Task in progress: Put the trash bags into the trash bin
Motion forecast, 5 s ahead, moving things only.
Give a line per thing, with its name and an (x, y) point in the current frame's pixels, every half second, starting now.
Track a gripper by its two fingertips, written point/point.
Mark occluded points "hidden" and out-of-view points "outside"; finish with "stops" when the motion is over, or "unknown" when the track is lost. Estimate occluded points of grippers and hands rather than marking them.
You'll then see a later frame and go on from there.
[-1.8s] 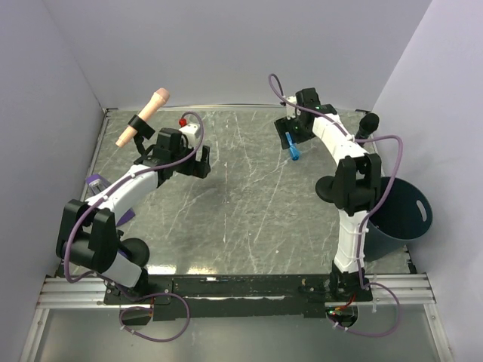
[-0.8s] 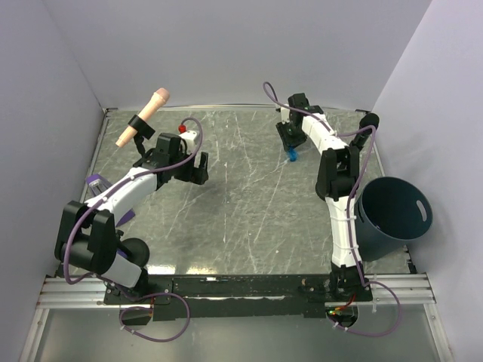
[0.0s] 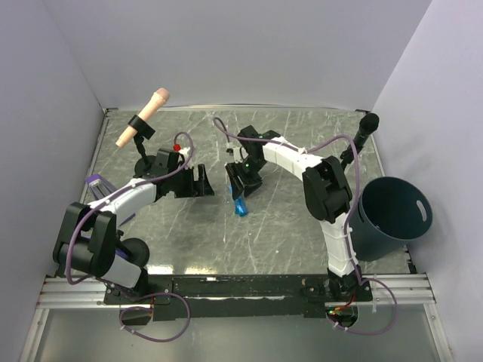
robot's left gripper: (195, 195)/(213, 193) (209, 204)/(221, 200) (235, 194)/(236, 194) (236, 194)/(239, 193) (211, 200)/(218, 199) (211, 200)/(218, 198) (224, 207)/(234, 205) (235, 207)/(240, 206) (237, 208)/(243, 206) stops
robot's right gripper: (235, 199)/(245, 196) (255, 179)/(264, 177) (262, 192)/(270, 190) (262, 190)/(273, 188) (246, 204)/(256, 202) (241, 205)/(248, 204) (243, 204)/(243, 204) (242, 204)/(243, 204) (244, 201)/(245, 202) stops

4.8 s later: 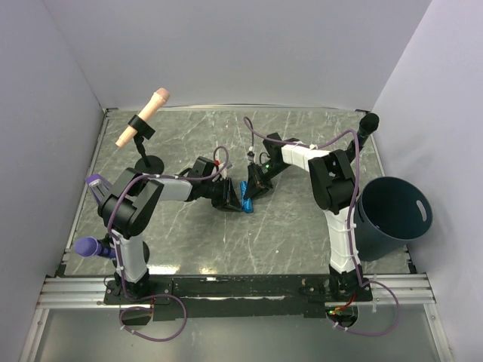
blue trash bag roll: (247, 197) (247, 197) (250, 196) (253, 194) (243, 200) (236, 206) (223, 201) (222, 197) (221, 201) (225, 203) (228, 199)
robot's left gripper: (240, 210)/(242, 209) (243, 209)/(244, 208) (245, 204)/(245, 204) (231, 182)/(231, 182) (201, 190)/(201, 190) (189, 194)/(189, 194) (185, 182)/(185, 182) (182, 166)/(182, 166) (175, 170)/(175, 170) (171, 182)/(185, 196) (206, 179)/(215, 197)
robot's right gripper: (245, 200)/(246, 200) (245, 199)/(247, 199) (246, 193)/(258, 196) (256, 191)/(270, 192) (256, 199)/(273, 195) (267, 212)/(286, 208) (246, 203)/(263, 202) (238, 210)/(255, 209) (242, 214)/(250, 211) (249, 205)/(249, 205) (247, 180)/(248, 179)

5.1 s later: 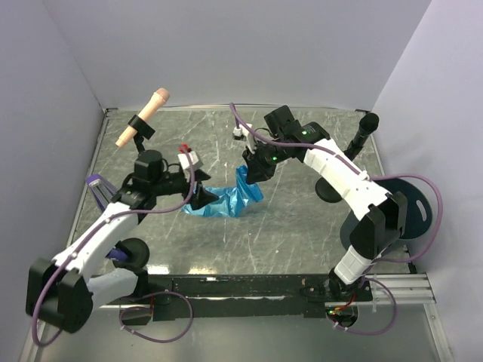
blue trash bag roll: (228, 198) (232, 198) (233, 205) (234, 213) (232, 215) (228, 215) (223, 223) (216, 227) (209, 230) (204, 228) (199, 231)
robot's left gripper: (209, 178)/(218, 197) (233, 170)/(232, 193) (254, 185)/(252, 198) (248, 198)/(248, 198) (239, 220)/(239, 220) (239, 208)/(239, 208) (215, 211)/(215, 211) (193, 233)/(193, 233) (186, 231)/(186, 231) (187, 216)/(187, 216) (172, 242)/(172, 242)
robot's right gripper: (248, 181)/(248, 180) (255, 184)/(255, 182) (261, 185)/(261, 183) (267, 191)/(268, 190) (264, 209)/(266, 209) (264, 213)/(270, 213) (248, 211)/(256, 210) (243, 209)/(254, 209) (226, 216)/(241, 209) (217, 221)/(231, 211) (219, 222)/(231, 212)

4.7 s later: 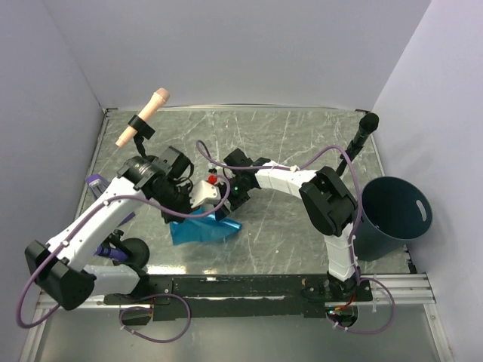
blue trash bag roll: (203, 227) (198, 232) (198, 233) (198, 234) (212, 233) (223, 210) (225, 203) (227, 198) (229, 194) stops
robot's left gripper: (182, 221)/(182, 221) (170, 247)/(170, 247) (169, 251)/(169, 251) (171, 250)/(171, 250) (178, 233)/(180, 251) (221, 171)/(229, 195) (238, 148)/(246, 172) (256, 151)/(257, 161) (260, 153)/(260, 161) (259, 155)/(259, 163) (260, 160)/(261, 161)
robot's right gripper: (218, 221)/(231, 211) (218, 224)/(229, 215) (218, 227)/(225, 219) (216, 228)/(221, 224) (228, 220)/(228, 220) (252, 176)/(253, 175) (255, 160)/(257, 158) (259, 156)/(261, 155) (264, 151)/(266, 150) stops

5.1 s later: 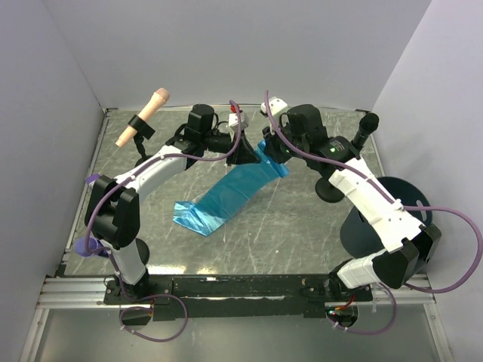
blue trash bag roll: (231, 192) (228, 189) (224, 190) (225, 190) (234, 184) (236, 183) (237, 183) (237, 183) (240, 179) (244, 174) (246, 170)
robot's left gripper: (260, 160)/(261, 161) (261, 156)/(261, 156) (258, 161)/(258, 161) (257, 167)/(257, 167) (254, 156)/(259, 173) (266, 138)/(271, 155) (274, 154)/(274, 155) (276, 154)/(276, 154) (277, 149)/(277, 149) (267, 149)/(267, 152) (267, 130)/(269, 147)
robot's right gripper: (267, 150)/(268, 149) (269, 146)/(271, 146) (264, 153)/(265, 153) (266, 157)/(268, 157) (278, 137)/(279, 137) (276, 141)/(277, 140) (276, 142)/(277, 141) (279, 142)/(281, 142) (276, 131)/(277, 131) (281, 127)/(283, 127) (274, 129)/(276, 128)

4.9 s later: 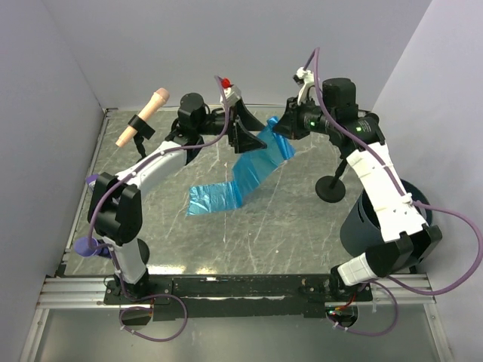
robot's left gripper: (266, 129)/(267, 145) (272, 132)/(273, 148) (280, 142)/(279, 148) (282, 141)/(282, 143) (283, 138)/(283, 139) (283, 139)/(283, 140) (285, 135)/(285, 138) (285, 139)/(285, 139) (284, 143)/(284, 143) (288, 135)/(287, 139) (289, 128)/(289, 133)
robot's right gripper: (275, 128)/(277, 127) (275, 122)/(277, 121) (276, 125)/(278, 124) (277, 124)/(279, 124) (278, 124)/(280, 123) (284, 116)/(286, 115) (283, 117)/(284, 116) (284, 117)/(286, 117) (284, 121)/(285, 121) (288, 116)/(289, 116) (286, 117)/(288, 117)

